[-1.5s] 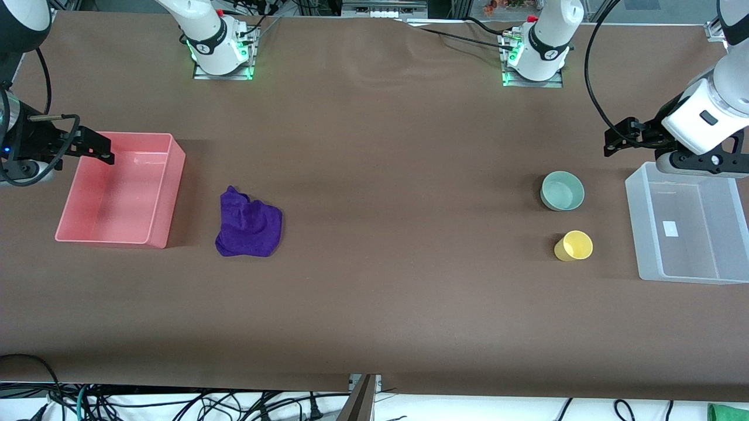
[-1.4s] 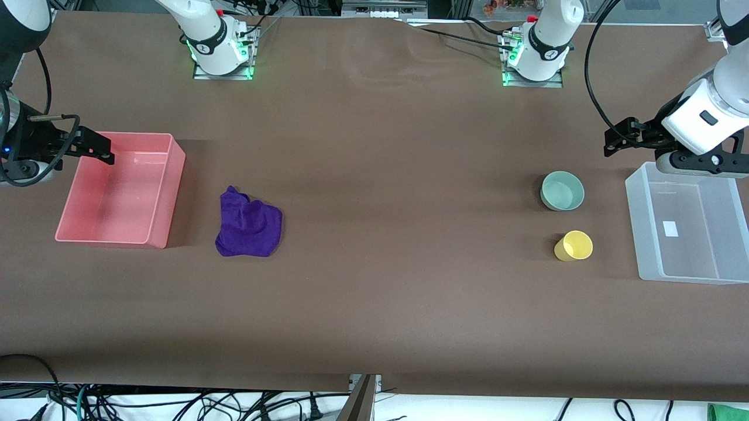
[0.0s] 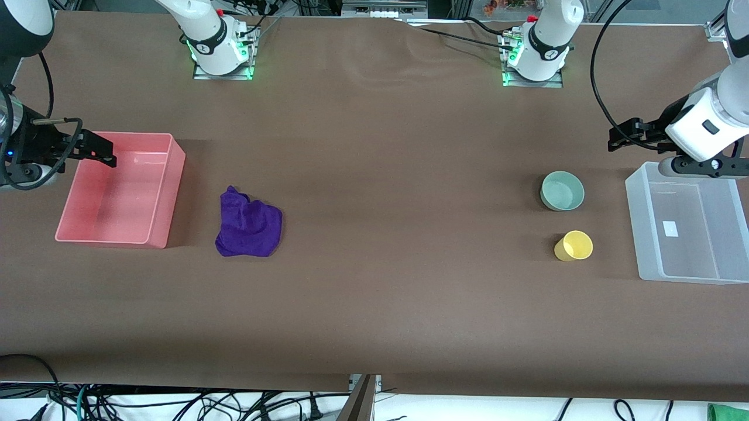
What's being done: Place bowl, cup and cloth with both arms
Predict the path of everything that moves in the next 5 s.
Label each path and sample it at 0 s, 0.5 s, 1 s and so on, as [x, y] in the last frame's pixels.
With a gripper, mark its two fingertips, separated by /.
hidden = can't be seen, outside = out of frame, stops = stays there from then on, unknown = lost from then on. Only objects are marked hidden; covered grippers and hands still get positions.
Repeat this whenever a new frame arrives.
purple cloth: [248, 226] [248, 226] [248, 226] [248, 226] [248, 227] [248, 228] [222, 222] [134, 196] [94, 176] [121, 186] [133, 191]
green bowl: [562, 191] [562, 191] [562, 191] [566, 189] [586, 182] [606, 174] [696, 185] [689, 221] [674, 226] [674, 226] hidden
robot's left gripper: [612, 146]/[657, 148] [603, 175]/[641, 176] [582, 191]/[609, 199] [573, 195]/[591, 203] [573, 200]/[574, 201] [618, 184]/[619, 185] [719, 196]/[719, 197] [706, 231]/[707, 232] [700, 232]/[716, 238] [665, 237]/[701, 252] [586, 250]/[615, 257]
robot's right gripper: [66, 168]/[113, 162] [96, 180]/[139, 174] [163, 194]/[200, 190] [207, 205]/[238, 204] [226, 214]/[255, 212] [238, 215]/[248, 215] [209, 211]/[211, 211] [105, 181]/[108, 180] [73, 162]/[76, 162] [103, 167]/[106, 167] [71, 176]/[100, 171]

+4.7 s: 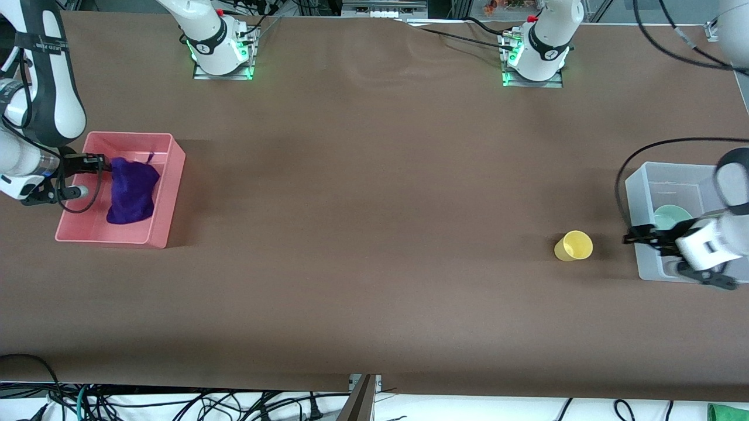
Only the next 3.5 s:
yellow cup: [573, 246] [573, 246] [580, 243] [644, 206] [707, 202] [680, 222] [676, 227] [676, 227]
robot's left gripper: [625, 240]/[658, 250] [580, 251]/[604, 257] [589, 245]/[591, 245] [665, 204]/[666, 204] [727, 203]/[728, 204] [698, 222]/[700, 223] [699, 216]/[723, 226] [670, 215]/[712, 226]
robot's right gripper: [96, 170]/[109, 168] [61, 177]/[101, 169] [62, 170]/[108, 163] [45, 166]/[94, 159] [51, 162]/[98, 158] [54, 163]/[101, 159] stops

